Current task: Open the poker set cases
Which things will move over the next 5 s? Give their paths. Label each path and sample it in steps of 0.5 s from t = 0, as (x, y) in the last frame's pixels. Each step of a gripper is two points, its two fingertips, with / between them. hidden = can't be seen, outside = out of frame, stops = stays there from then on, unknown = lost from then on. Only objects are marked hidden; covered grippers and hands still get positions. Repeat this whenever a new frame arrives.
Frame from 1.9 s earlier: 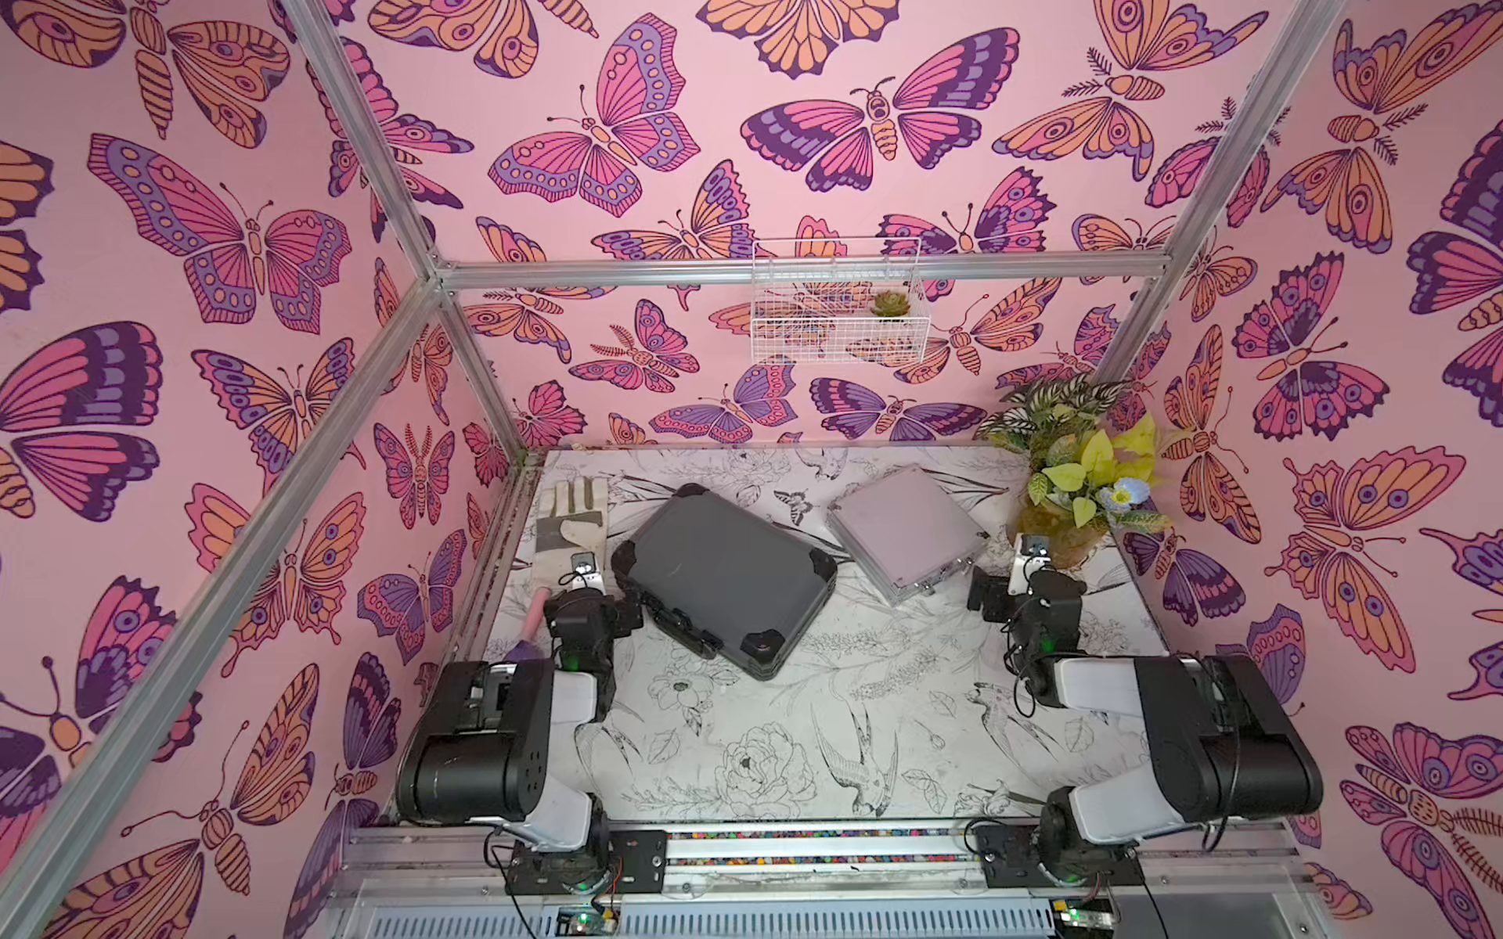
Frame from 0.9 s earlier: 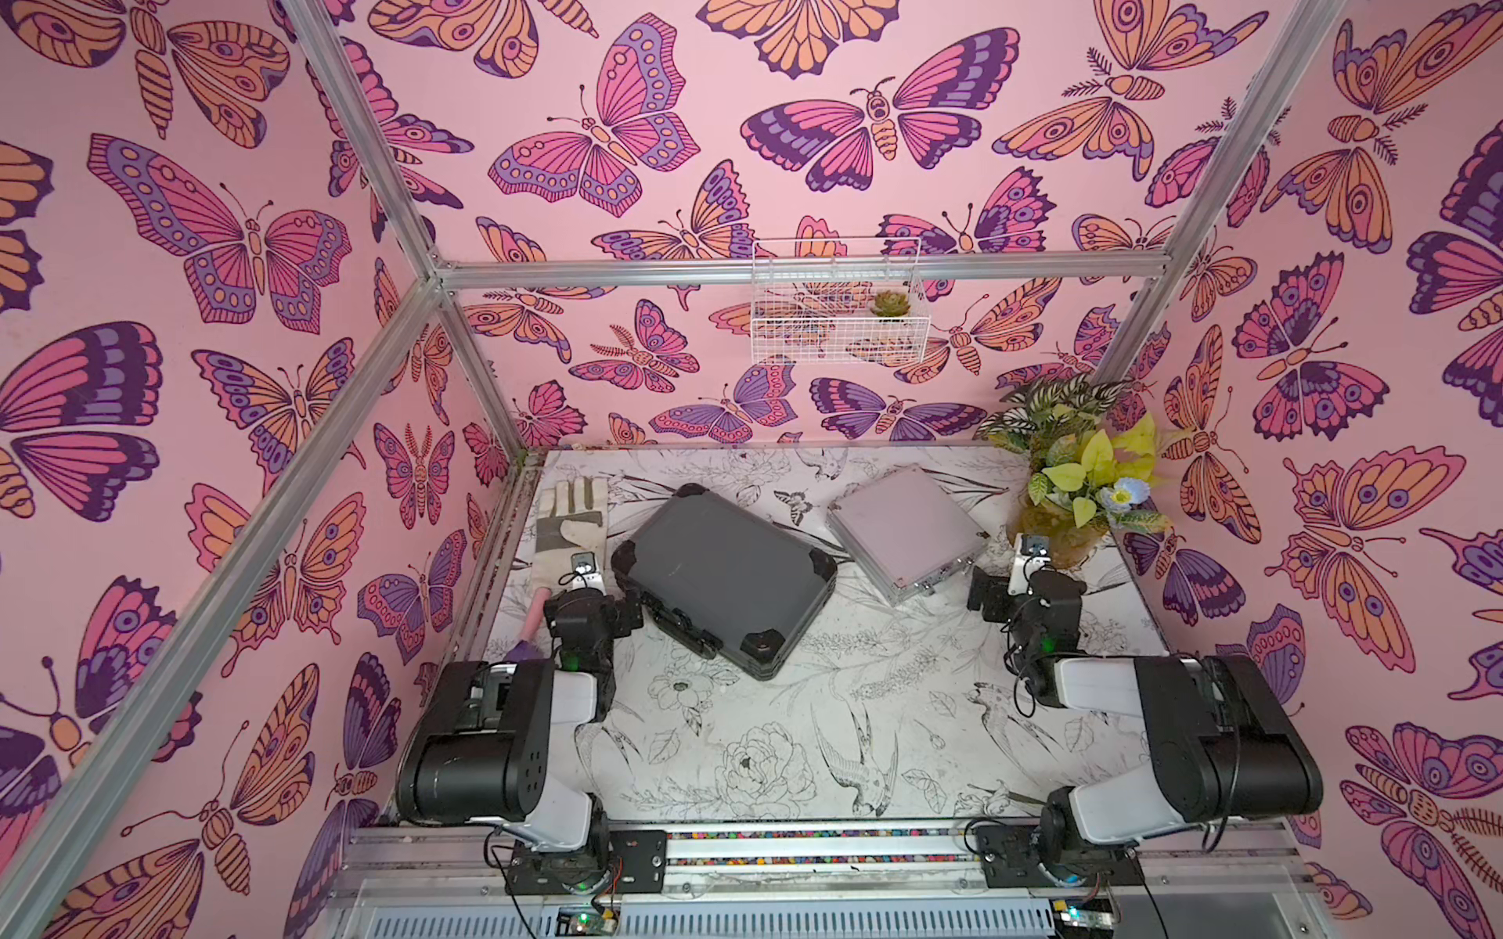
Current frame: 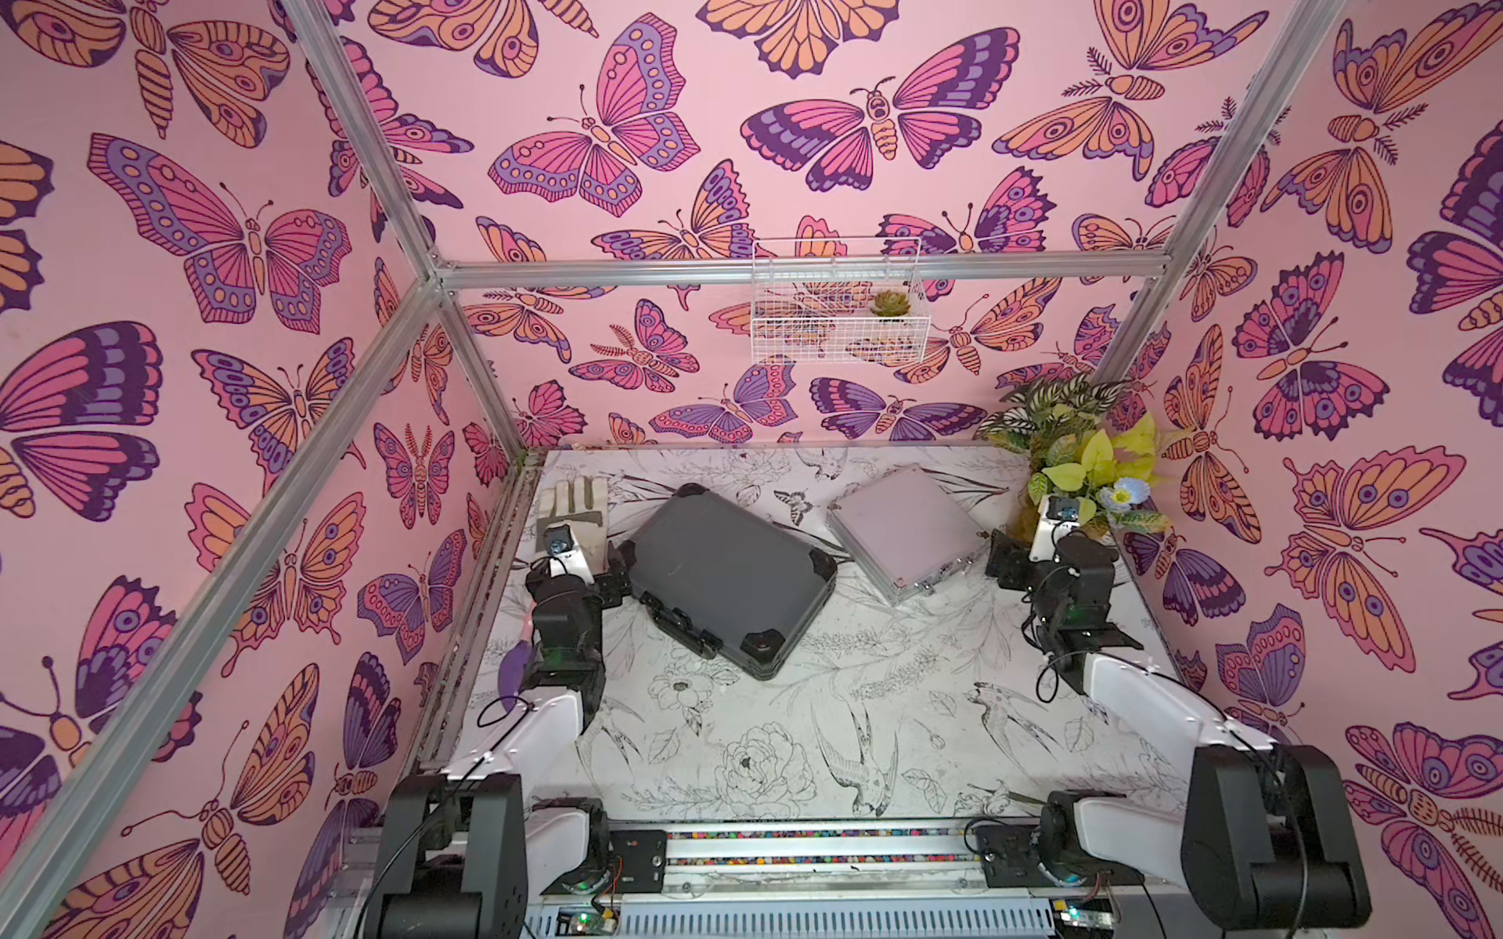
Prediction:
robot's left gripper: (552, 557)/(608, 545) (575, 498)/(627, 485) (610, 537)/(645, 522) (619, 546)/(648, 532) (617, 557)/(649, 541) stops
robot's right gripper: (994, 533)/(1046, 539) (886, 550)/(922, 546) (821, 599)/(843, 604) (803, 614)/(828, 629) (777, 608)/(806, 628) (779, 607)/(802, 625) stops

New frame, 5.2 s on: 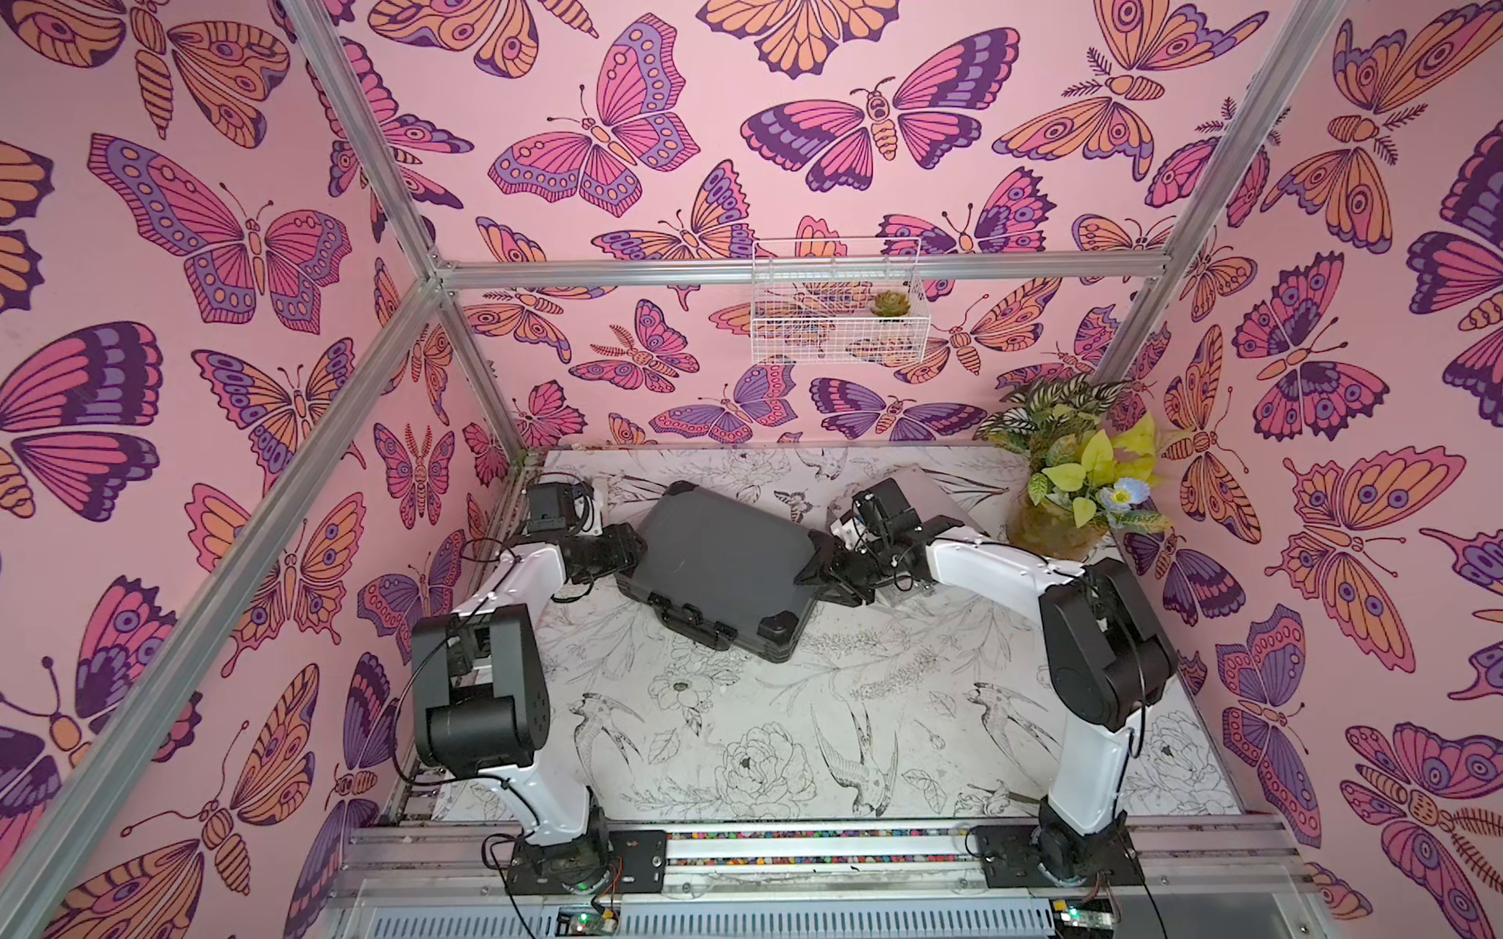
large dark grey poker case: (723, 570) (730, 554) (730, 554) (724, 559) (718, 565) (709, 567) (697, 565) (687, 563) stops
robot's left gripper: (620, 562)/(649, 549) (632, 574)/(661, 560) (635, 583)/(663, 569) (632, 605)/(661, 588) (629, 618)/(660, 599) (621, 626)/(653, 603) (610, 626)/(642, 600) (602, 617)/(634, 590) stops
robot's right gripper: (793, 582)/(811, 596) (804, 542)/(822, 554) (801, 537)/(821, 549) (790, 539)/(813, 548) (782, 537)/(805, 545) (770, 535)/(793, 542) (757, 534)/(781, 540) (743, 521)/(767, 528) (738, 532)/(772, 534) (680, 634)/(699, 588) (690, 674)/(691, 634)

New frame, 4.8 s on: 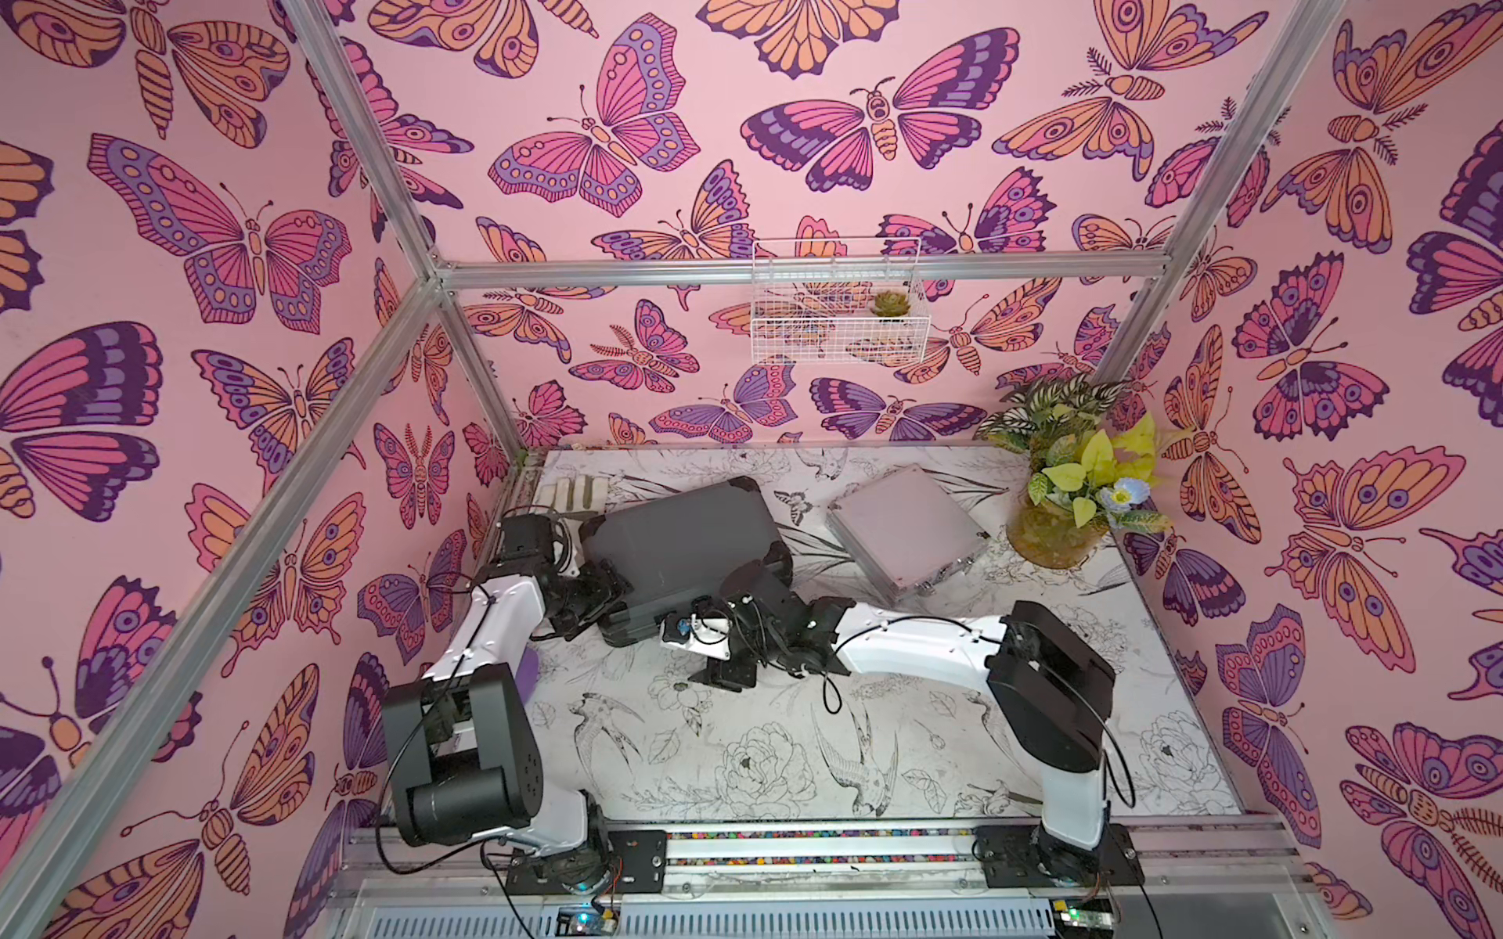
robot's right gripper: (690, 678)/(693, 636) (697, 652)/(699, 618) (704, 628)/(706, 597) (723, 617)/(723, 583) (726, 621)/(724, 589) (725, 616)/(724, 592) (726, 607)/(724, 593) (726, 607)/(725, 595) (735, 633)/(733, 622) (748, 681)/(745, 665) (742, 632)/(749, 612)

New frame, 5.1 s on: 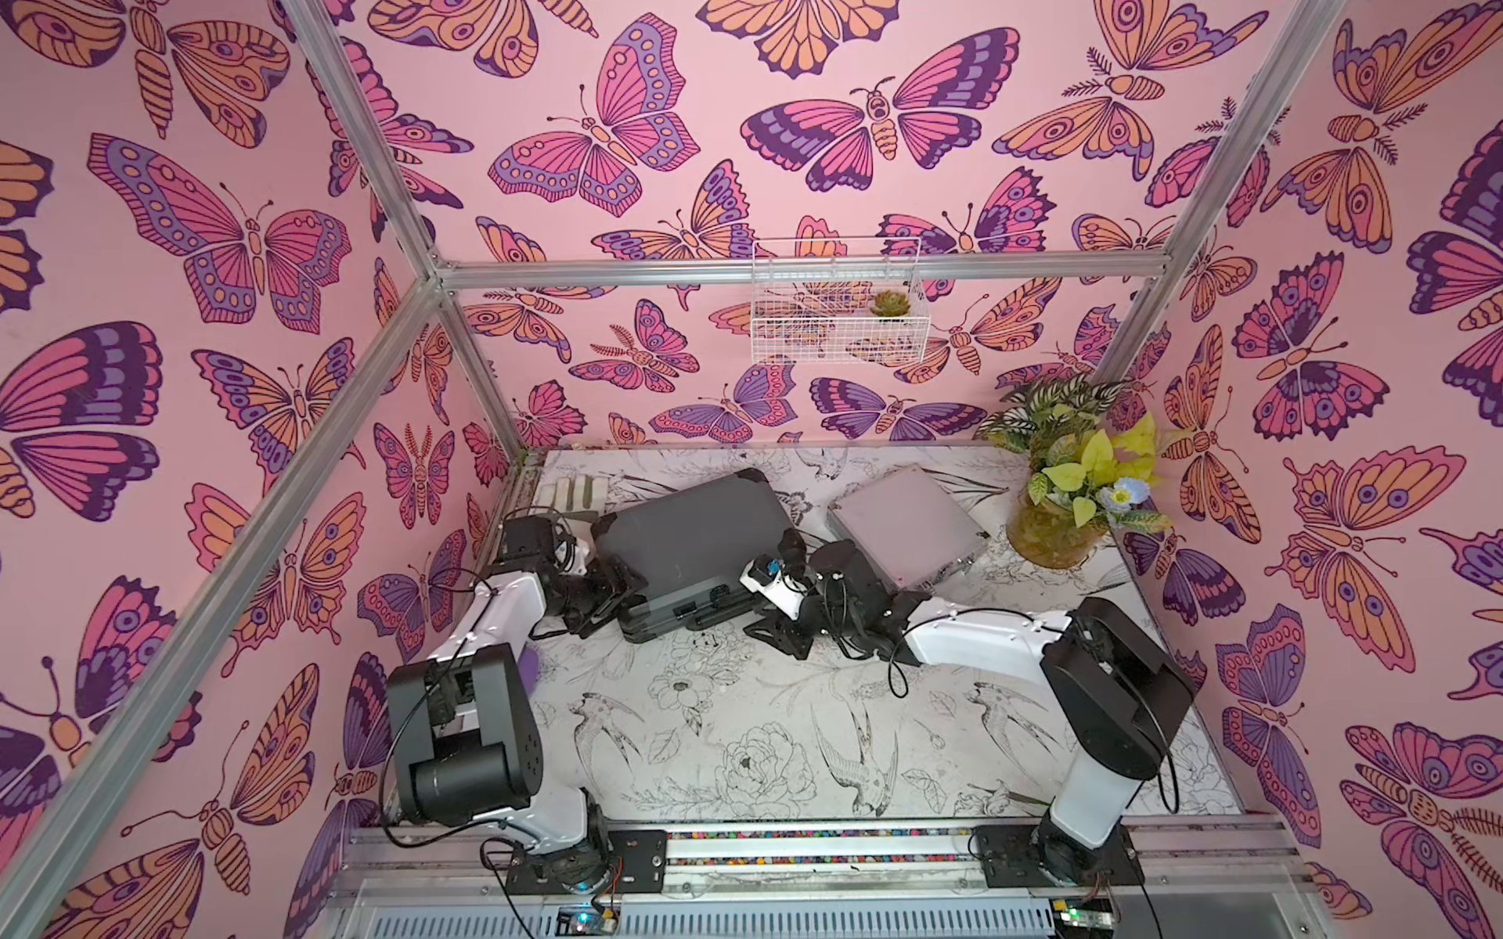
robot's left gripper: (616, 613)/(646, 583) (609, 599)/(642, 568) (608, 574)/(649, 556) (635, 581)/(672, 572) (638, 581)/(676, 575) (638, 580)/(677, 573) (638, 578)/(677, 571) (637, 576)/(679, 569) (631, 575)/(675, 568) (614, 578)/(663, 570) (605, 578)/(655, 569)
robot's right gripper: (745, 631)/(754, 611) (746, 615)/(767, 598) (758, 599)/(775, 590) (753, 606)/(771, 598) (743, 603)/(760, 594) (743, 604)/(757, 596) (750, 607)/(759, 604) (749, 607)/(759, 604) (743, 613)/(749, 611) (745, 615)/(752, 611) (744, 600)/(749, 595)

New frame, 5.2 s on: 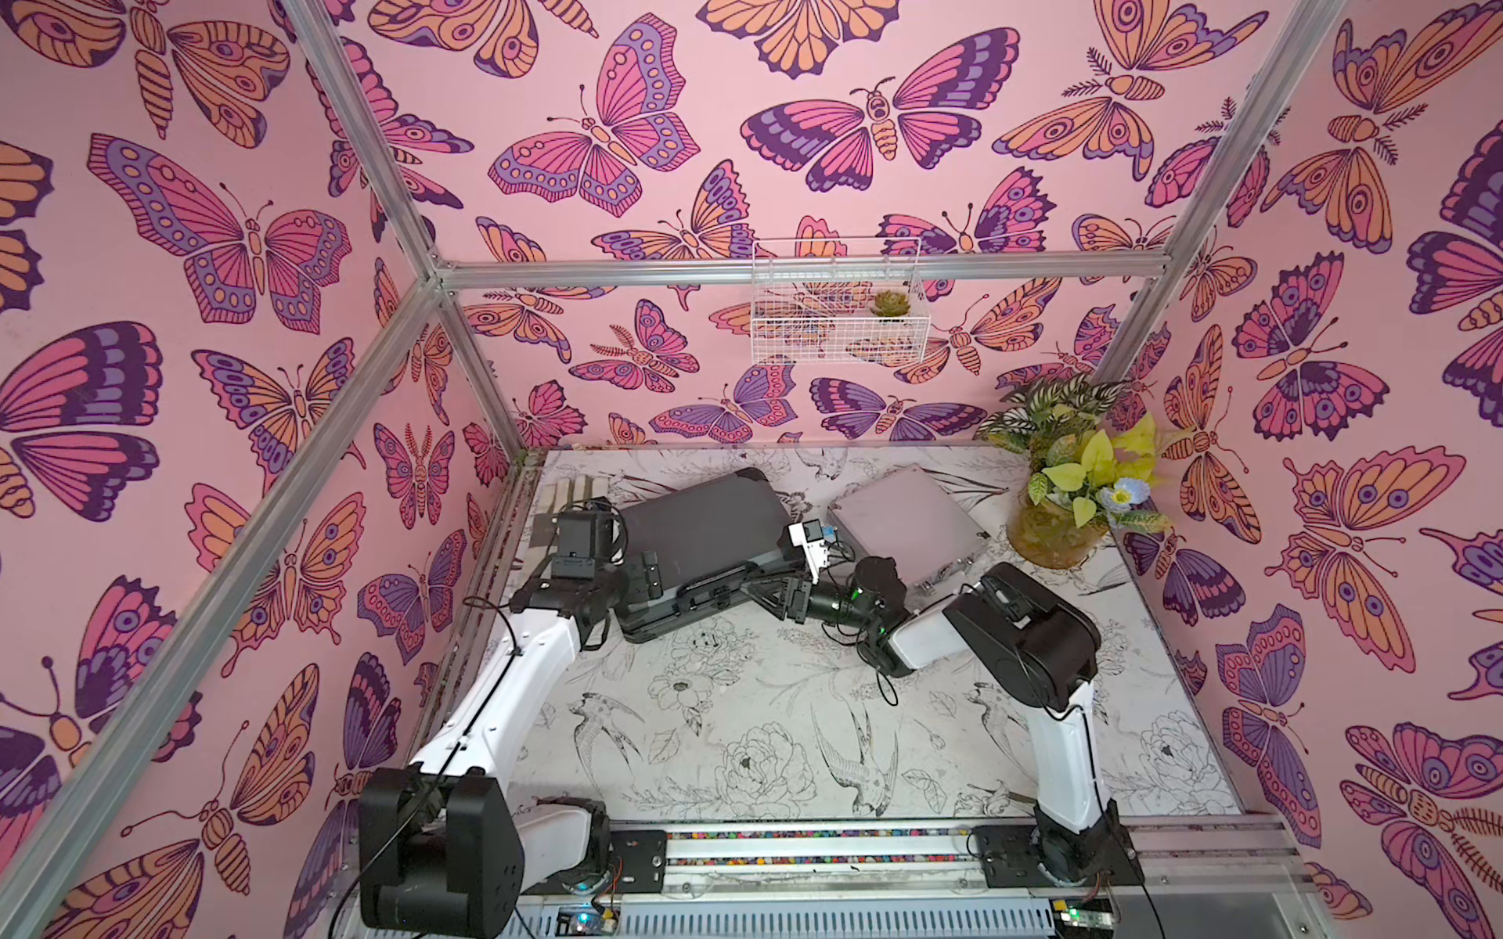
large dark grey poker case: (698, 554) (698, 554) (698, 554) (698, 554) (698, 554) (698, 553) (698, 550) (698, 548) (696, 544) (688, 532) (685, 520)
robot's left gripper: (602, 577)/(653, 569) (601, 579)/(653, 568) (592, 604)/(637, 574) (606, 617)/(642, 582) (620, 625)/(650, 588) (623, 620)/(650, 581) (617, 608)/(640, 567) (608, 582)/(629, 539) (596, 543)/(615, 500) (585, 518)/(602, 475) (583, 496)/(595, 447)
robot's right gripper: (740, 589)/(746, 583) (740, 593)/(748, 589) (753, 596)/(767, 587) (790, 544)/(819, 551) (782, 547)/(811, 563) (777, 529)/(800, 549) (775, 518)/(797, 540) (771, 498)/(792, 521) (774, 464)/(793, 483) (790, 487)/(814, 503) (792, 494)/(818, 511)

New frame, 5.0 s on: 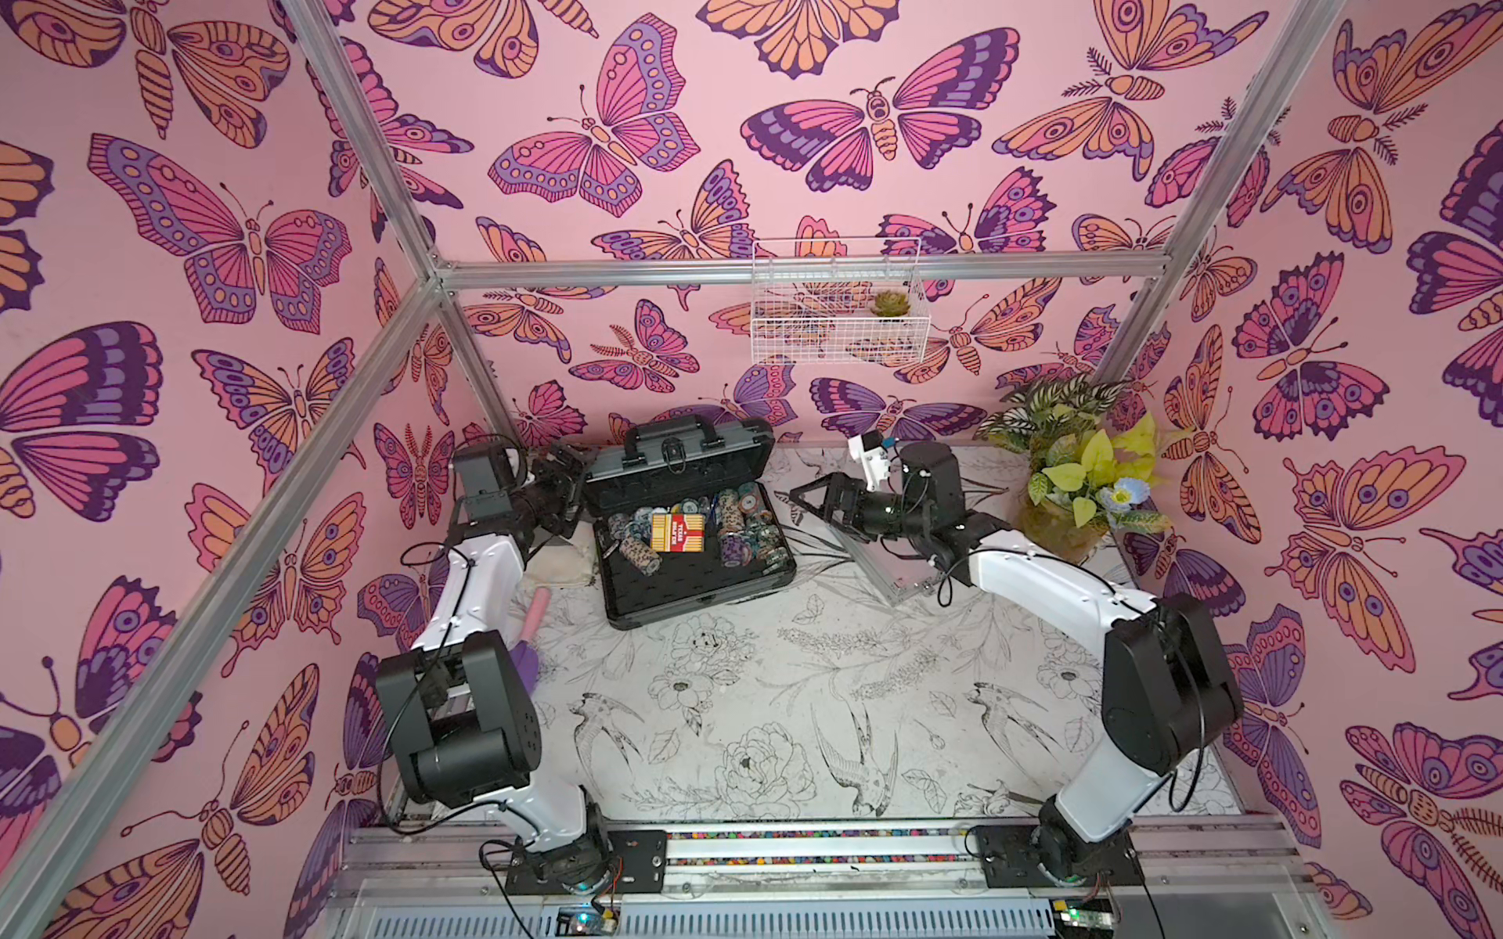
robot's left gripper: (583, 499)/(595, 450) (572, 462)/(582, 413) (570, 461)/(581, 413) (606, 491)/(626, 447) (709, 531)/(740, 507) (762, 556)/(796, 537) (795, 555)/(825, 539) (810, 554)/(838, 538) (815, 559)/(842, 542) (835, 562)/(858, 548) (837, 572)/(857, 561)
robot's right gripper: (792, 494)/(818, 511) (793, 497)/(821, 513) (807, 494)/(836, 511) (908, 482)/(945, 503) (945, 499)/(974, 510) (964, 512)/(998, 525) (954, 517)/(983, 530) (960, 514)/(992, 527) (957, 527)/(978, 537) (949, 548)/(964, 557) (941, 548)/(956, 560)

